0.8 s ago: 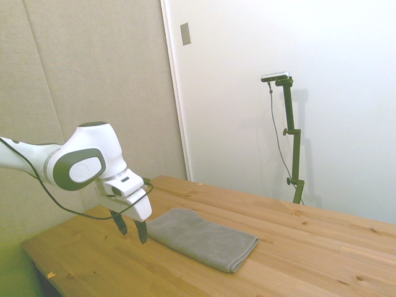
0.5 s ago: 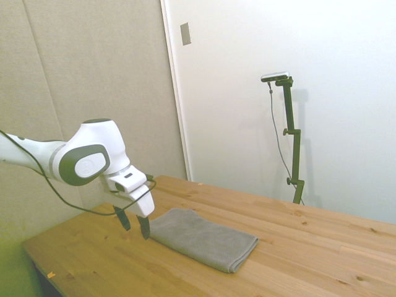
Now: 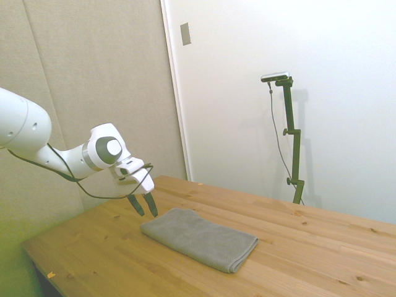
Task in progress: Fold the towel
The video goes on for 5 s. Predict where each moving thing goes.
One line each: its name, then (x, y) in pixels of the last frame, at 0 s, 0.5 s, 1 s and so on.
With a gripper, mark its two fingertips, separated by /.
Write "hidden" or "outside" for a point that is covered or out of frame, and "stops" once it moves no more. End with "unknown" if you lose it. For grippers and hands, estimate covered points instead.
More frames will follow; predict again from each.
gray towel: (200, 238) (200, 238) (200, 238) (200, 238) (200, 238) (201, 238) (202, 239) (202, 239) (193, 234) (189, 229) (193, 226)
gripper: (156, 215)/(143, 214) (151, 212)/(143, 216) (153, 213)/(145, 220) (156, 212)/(149, 221) (166, 212)/(159, 221) (169, 212)/(163, 221) (170, 215)/(165, 220) (167, 218)/(165, 220) (159, 215)/(159, 215) (160, 198)/(160, 198) (178, 193)/(178, 193)

